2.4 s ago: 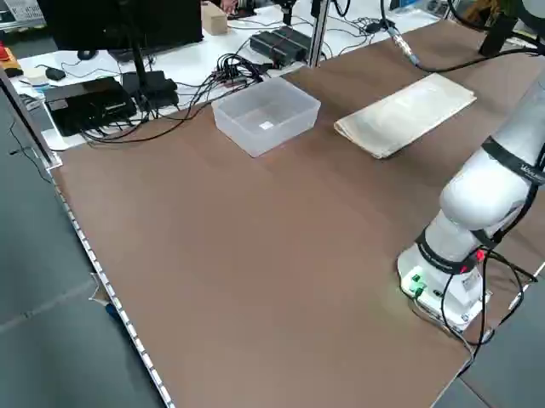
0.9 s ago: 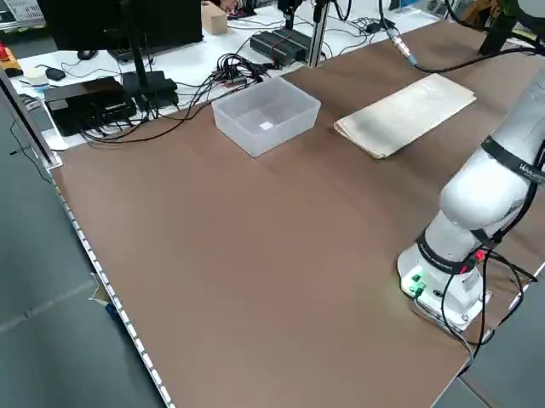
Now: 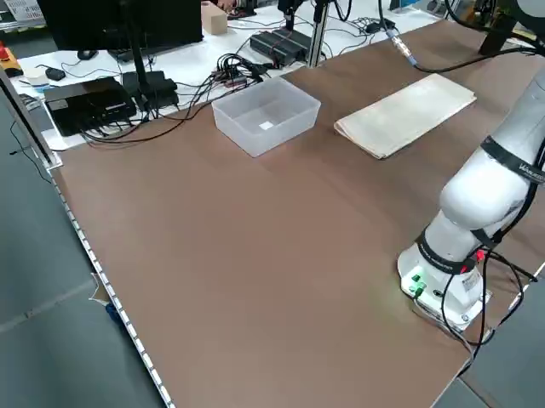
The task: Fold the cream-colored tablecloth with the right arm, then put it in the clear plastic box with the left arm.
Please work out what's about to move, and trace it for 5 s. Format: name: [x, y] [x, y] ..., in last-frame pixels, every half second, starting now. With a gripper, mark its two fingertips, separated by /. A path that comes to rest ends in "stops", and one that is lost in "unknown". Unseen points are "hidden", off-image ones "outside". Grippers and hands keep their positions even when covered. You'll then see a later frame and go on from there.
right gripper: [477, 25]/[487, 28] [472, 37]/[482, 39] [467, 47]/[477, 49] [464, 55]/[475, 57] [461, 63]/[471, 65] [457, 71]/[467, 74] [453, 80]/[463, 82] [451, 82]/[461, 83] [449, 84]/[458, 83] [447, 86]/[456, 83] [448, 87]/[452, 85]

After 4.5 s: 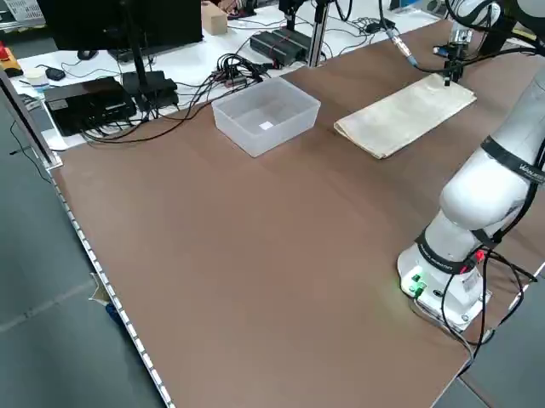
cream-colored tablecloth: [405, 115] [405, 115] [406, 114] [406, 113] [407, 113] [410, 110] [414, 105] [416, 102] stops
right gripper: [447, 86]/[456, 83] [448, 87]/[452, 85] [448, 85]/[451, 84] [449, 82]/[451, 80] [449, 78]/[452, 77] [453, 71]/[456, 70] [458, 61]/[461, 61] [460, 53]/[463, 52] [459, 47]/[462, 46] [457, 43]/[460, 42] [453, 44]/[456, 43]

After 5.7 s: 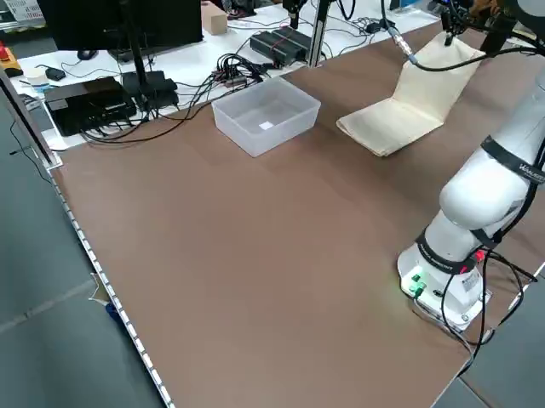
cream-colored tablecloth: [411, 98] [405, 103] [401, 108] [399, 113] [397, 113] [395, 113] [393, 113] [392, 116] [390, 119] [388, 122] [388, 123]
right gripper: [447, 46]/[450, 45] [434, 62]/[436, 61] [426, 74]/[429, 74] [423, 84]/[426, 84] [420, 84]/[422, 84] [416, 85]/[419, 85] [413, 85]/[416, 85] [411, 87]/[415, 87] [410, 88]/[415, 89] [408, 90]/[415, 92] [402, 93]/[414, 96]

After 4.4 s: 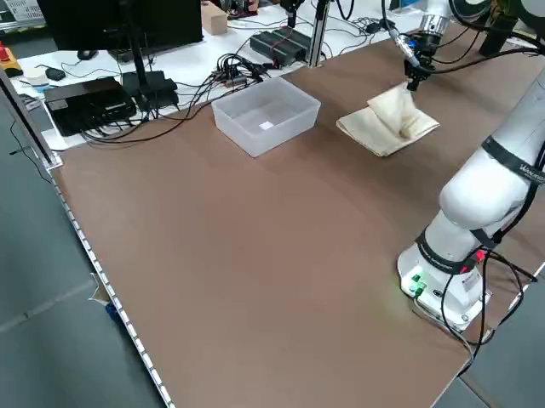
left gripper: [291, 27]/[318, 20] [292, 27]/[319, 20] [292, 27]/[319, 20] [297, 31]/[324, 23] [310, 41]/[337, 33] [322, 56]/[347, 46] [331, 80]/[354, 65] [345, 98]/[366, 83] [352, 113]/[372, 98] [348, 125]/[368, 110] [346, 128]/[364, 116]
right gripper: [409, 89]/[415, 91] [404, 93]/[414, 95] [398, 96]/[414, 99] [395, 98]/[413, 102] [393, 100]/[412, 103] [396, 88]/[415, 90] [404, 56]/[423, 55] outside outside outside outside

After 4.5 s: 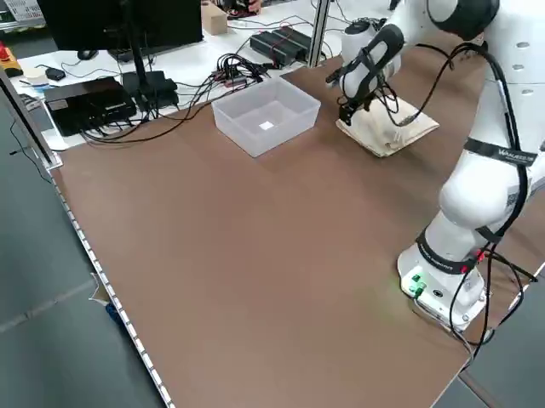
cream-colored tablecloth: [387, 125] [388, 125] [388, 125] [388, 125] [389, 124] [389, 124] [389, 123] [391, 118] [393, 112] stops
left gripper: [348, 125]/[368, 110] [346, 128]/[364, 116] [343, 131]/[359, 122] [343, 131]/[356, 124] [345, 126]/[353, 123] [348, 119]/[352, 117] [353, 108]/[356, 105] [365, 98]/[369, 96] [380, 89]/[384, 88] [389, 84]/[393, 82] [390, 85]/[394, 82]

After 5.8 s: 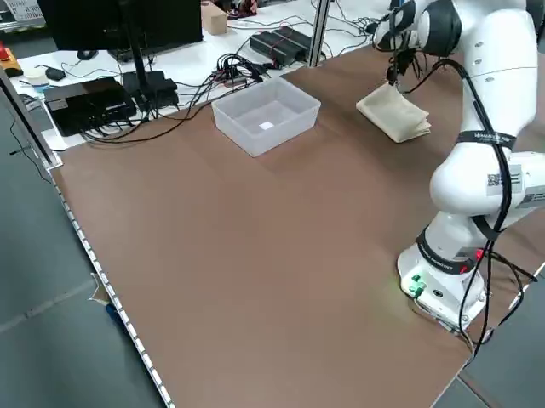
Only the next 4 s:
left gripper: [391, 85]/[396, 82] [376, 93]/[387, 86] [362, 101]/[379, 90] [355, 108]/[375, 94] [360, 114]/[379, 99] [364, 120]/[383, 105] [366, 123]/[385, 108] [369, 125]/[385, 112] [374, 120]/[381, 114]

